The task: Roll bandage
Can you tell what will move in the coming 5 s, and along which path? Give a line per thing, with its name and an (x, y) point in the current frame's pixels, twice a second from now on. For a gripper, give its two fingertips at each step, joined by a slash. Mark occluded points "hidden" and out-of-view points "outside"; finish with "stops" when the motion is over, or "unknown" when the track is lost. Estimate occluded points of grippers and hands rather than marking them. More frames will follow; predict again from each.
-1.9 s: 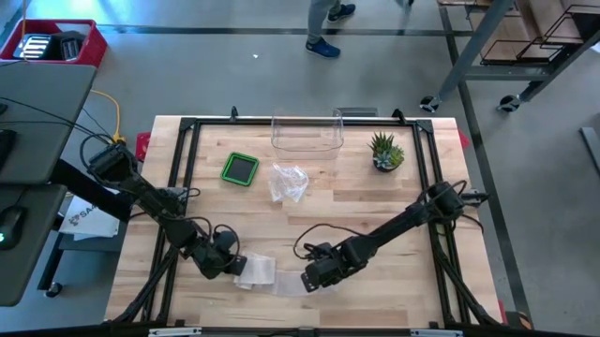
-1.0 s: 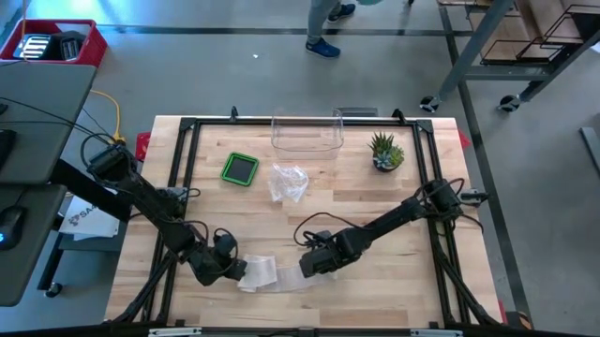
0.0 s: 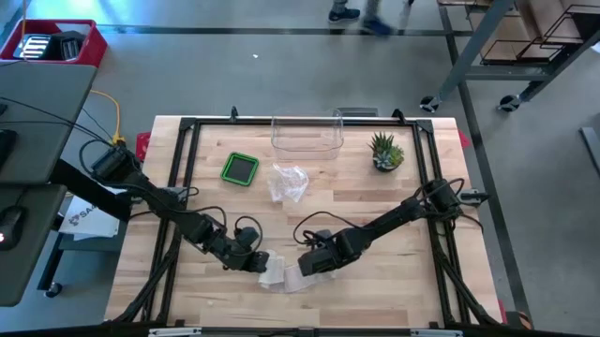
white gauze bandage: (294, 275) (300, 276) (302, 277) (301, 278) (300, 278) (302, 278) (305, 279) (307, 279) (302, 276) stops
robot's left gripper: (264, 270)/(264, 270) (279, 272)/(280, 273) (292, 278)/(297, 281) (268, 260)/(272, 265) (281, 279)/(282, 281) (283, 278)/(283, 278) (285, 282)/(285, 282) (272, 281)/(272, 281) (262, 269)/(262, 269) stops
robot's right gripper: (319, 265)/(319, 265) (319, 264)/(319, 264) (317, 263)/(317, 263) (324, 273)/(324, 273) (326, 272)/(326, 272) (325, 271)/(325, 271) (335, 273)/(335, 273) (343, 277)/(343, 277) (340, 275)/(340, 275) (333, 277)/(333, 277) (326, 265)/(326, 265)

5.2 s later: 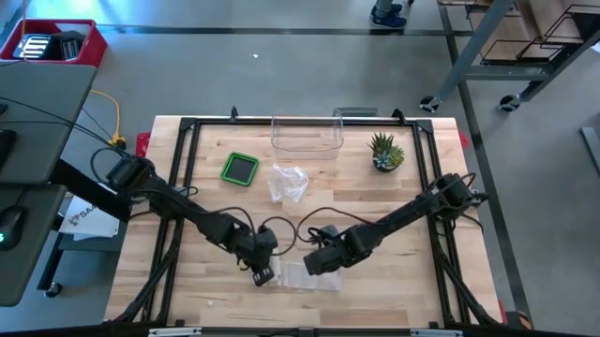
white gauze bandage: (298, 274) (297, 274) (295, 273) (295, 272) (297, 272) (296, 274) (294, 279) (290, 282) (286, 280) stops
robot's left gripper: (268, 267)/(268, 268) (241, 268)/(245, 271) (240, 273)/(250, 275) (245, 269)/(255, 271) (255, 269)/(264, 270) (262, 269)/(262, 269) (258, 275)/(258, 275) (252, 280)/(253, 280) (248, 277)/(248, 277) (242, 274)/(243, 274) (242, 266)/(243, 266)
robot's right gripper: (324, 260)/(324, 260) (314, 259)/(317, 257) (310, 260)/(316, 255) (309, 264)/(315, 259) (308, 267)/(314, 261) (309, 283)/(309, 282) (307, 280)/(307, 280) stops

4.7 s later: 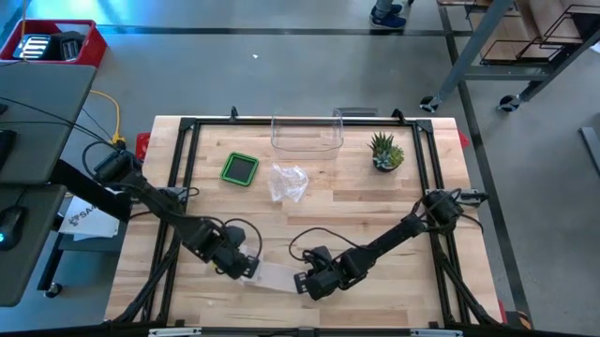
white gauze bandage: (282, 276) (284, 277) (288, 277) (292, 278) (293, 281) (294, 281) (297, 280) (297, 279) (298, 278) (302, 279) (308, 280)
robot's left gripper: (238, 267)/(238, 268) (244, 272)/(244, 272) (262, 275)/(262, 275) (273, 279)/(274, 279) (288, 282)/(294, 285) (253, 277)/(258, 281) (252, 268)/(255, 271) (245, 246)/(246, 246) (266, 265)/(266, 265) (272, 284)/(272, 284) (277, 284)/(277, 284)
robot's right gripper: (311, 278)/(311, 278) (310, 275)/(310, 275) (310, 274)/(310, 274) (309, 274)/(309, 274) (309, 274)/(309, 274) (310, 274)/(310, 274) (315, 267)/(317, 266) (330, 270)/(342, 266) (333, 276)/(345, 272) (330, 281)/(339, 278) (343, 285)/(343, 285)

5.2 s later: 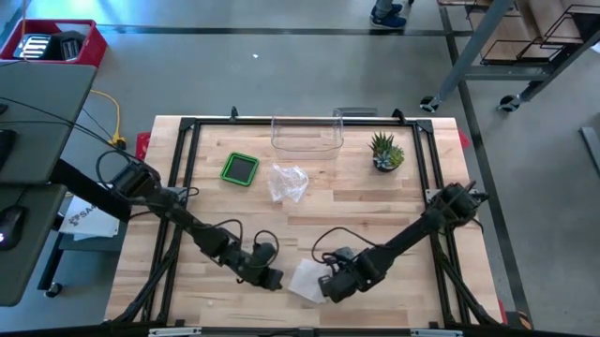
robot's left gripper: (280, 288)/(280, 288) (293, 275)/(293, 275) (299, 289)/(299, 289) (293, 308)/(293, 308) (307, 306)/(307, 306) (316, 291)/(316, 291) (317, 292)/(317, 292) (316, 290)/(316, 290) (292, 271)/(292, 271) (307, 263)/(307, 263) (307, 263)/(307, 263)
robot's right gripper: (340, 283)/(340, 283) (333, 282)/(333, 282) (327, 284)/(327, 284) (334, 279)/(334, 279) (334, 278)/(334, 278) (333, 278)/(333, 278) (344, 279)/(344, 279) (338, 285)/(338, 285) (334, 282)/(335, 282) (333, 280)/(334, 280) (329, 274)/(329, 274)

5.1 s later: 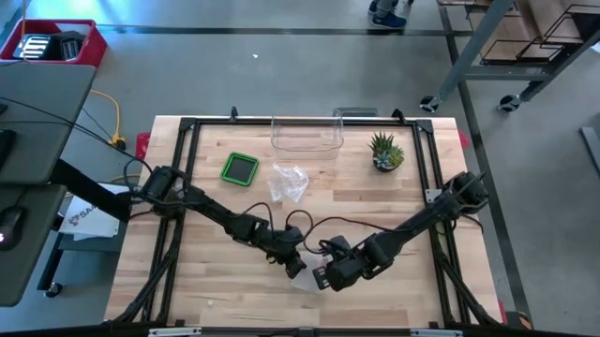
robot's left gripper: (306, 266)/(306, 266) (302, 270)/(302, 270) (306, 264)/(306, 264) (308, 258)/(308, 258) (305, 233)/(306, 234) (296, 190)/(304, 193) (293, 178)/(304, 184) (296, 182)/(307, 191) (292, 178)/(302, 187) (291, 185)/(292, 186) (293, 179)/(293, 179)
robot's right gripper: (328, 273)/(328, 273) (324, 269)/(324, 269) (314, 272)/(318, 268) (311, 268)/(319, 261) (327, 247)/(335, 240) (341, 229)/(350, 222) (356, 217)/(367, 211) (358, 213)/(370, 208) (358, 210)/(369, 205) (359, 208)/(370, 203) (352, 209)/(359, 205)

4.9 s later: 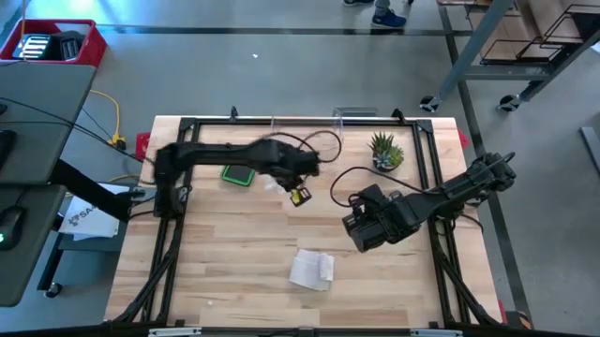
clear plastic wrapper: (284, 178) (295, 195) (301, 203) (304, 205) (283, 225) (286, 216) (290, 217) (294, 219) (296, 221) (296, 224) (299, 239)
robot's left gripper: (293, 182)/(294, 182) (297, 195)/(297, 195) (313, 211)/(313, 211) (298, 207)/(298, 207) (284, 228)/(284, 228) (286, 222)/(286, 222) (294, 222)/(294, 222) (298, 225)/(298, 225) (294, 224)/(294, 224) (279, 212)/(282, 220) (278, 218)/(279, 234)
robot's right gripper: (357, 209)/(367, 204) (316, 205)/(316, 205) (310, 211)/(310, 211) (329, 214)/(329, 214) (328, 207)/(328, 207) (312, 221)/(315, 205) (308, 217)/(311, 199) (311, 215)/(312, 201) (313, 206)/(313, 205) (321, 220)/(321, 220) (319, 230)/(319, 230)

